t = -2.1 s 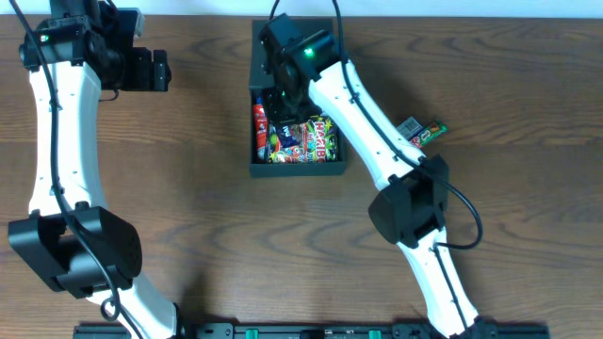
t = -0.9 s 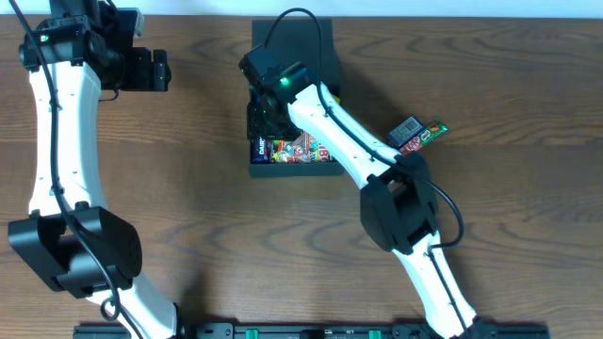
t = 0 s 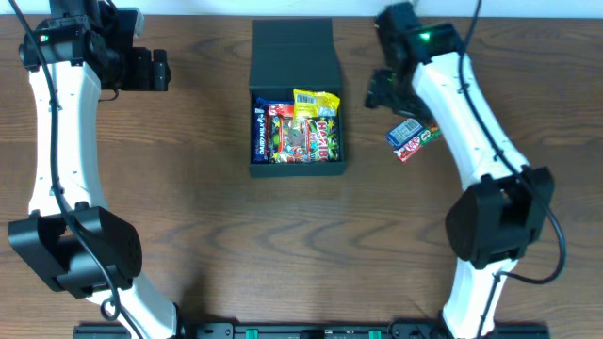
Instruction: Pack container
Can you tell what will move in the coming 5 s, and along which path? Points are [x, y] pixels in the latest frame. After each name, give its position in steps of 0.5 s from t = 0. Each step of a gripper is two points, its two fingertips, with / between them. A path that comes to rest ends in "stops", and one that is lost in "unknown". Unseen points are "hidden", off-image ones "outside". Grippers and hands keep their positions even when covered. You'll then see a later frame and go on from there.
red and green KitKat bar: [420, 140] [420, 140] [420, 140] [421, 140] [421, 139] [421, 140] [421, 140] [415, 125] [401, 85] [345, 101] [277, 130]
robot's right gripper: [381, 105]/[418, 116] [410, 137]/[430, 147] [408, 140]/[426, 150] [408, 139]/[426, 149] [411, 140]/[429, 150] [412, 137]/[427, 145] [414, 140]/[425, 146] [422, 144]/[429, 147] [413, 81]/[421, 84] [292, 102]/[300, 101] [269, 134]/[276, 132]

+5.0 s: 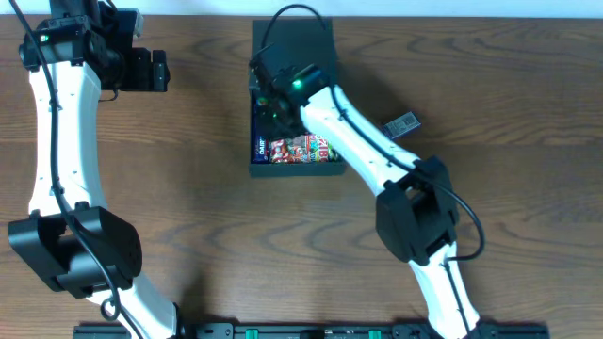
small blue pack with barcode: [401, 125] [401, 125] [401, 125] hidden [401, 125] [401, 125] [401, 125] [402, 121] [391, 104] [325, 89] [302, 122]
robot's right gripper: [269, 134]/[276, 132] [272, 134]/[280, 133] [264, 132]/[291, 131] [303, 60]/[337, 65] [381, 88]/[409, 107] [383, 113]/[407, 133] [389, 122]/[409, 139] [395, 123]/[407, 133] [396, 91]/[410, 96] [307, 81]/[323, 79] [289, 127]/[304, 124]

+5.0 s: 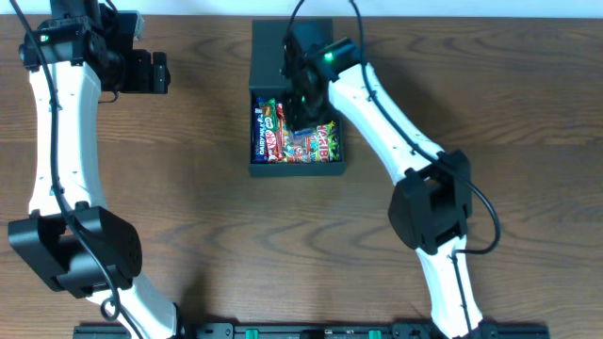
small blue pack with barcode: [302, 122] [302, 137] [307, 144] stops
dark green box with hinged lid: [296, 98] [296, 98] [296, 98] [296, 98] [296, 98] [296, 98] [296, 98] [297, 92] [293, 86] stops
robot's left gripper: [121, 74]/[168, 76] [121, 74]/[168, 76] [129, 74]/[174, 77] [202, 75]/[221, 75] [226, 68]/[226, 67] [239, 69]/[240, 69] [251, 75]/[252, 74] [256, 69]/[256, 68] [250, 49]/[250, 48] [248, 24]/[248, 23] [245, 28]/[246, 28]
robot's right gripper: [289, 127]/[304, 124] [293, 137]/[308, 136] [280, 123]/[315, 119] [366, 55]/[367, 55] [373, 74]/[373, 74] [354, 80]/[354, 80] [337, 77]/[337, 77] [329, 66]/[329, 66] [323, 59]/[323, 59] [324, 35]/[324, 35] [327, 33]/[327, 33]

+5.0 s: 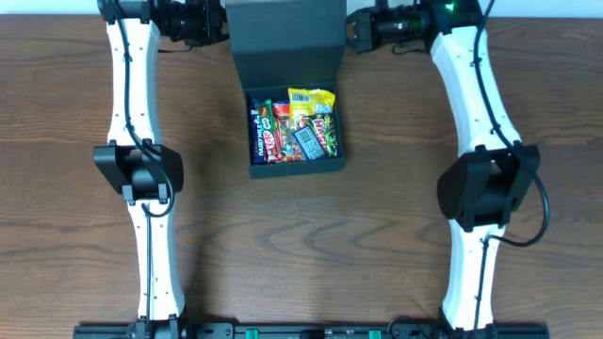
dark green box with hinged lid: [291, 86] [296, 135] stops
robot's left gripper: [245, 28]/[246, 28] [245, 42]/[245, 42] outside outside outside [102, 168]/[104, 168] [55, 233]/[136, 248] [109, 259]/[173, 263] [138, 212]/[191, 214] [150, 213]/[197, 212] [143, 213]/[191, 210]
robot's right gripper: [327, 33]/[327, 33] [338, 33]/[338, 33] outside outside outside [465, 89]/[465, 89] [433, 219]/[497, 176] [418, 291]/[468, 264] [419, 299]/[468, 273] stops

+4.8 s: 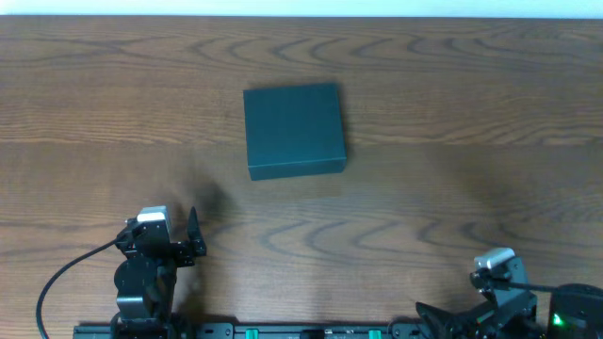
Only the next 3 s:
robot's right gripper: [419, 299]/[468, 273] [419, 299]/[468, 273] [420, 296]/[471, 271] [419, 257]/[474, 225] [401, 244]/[446, 216] [394, 243]/[438, 223] [394, 243]/[438, 224]

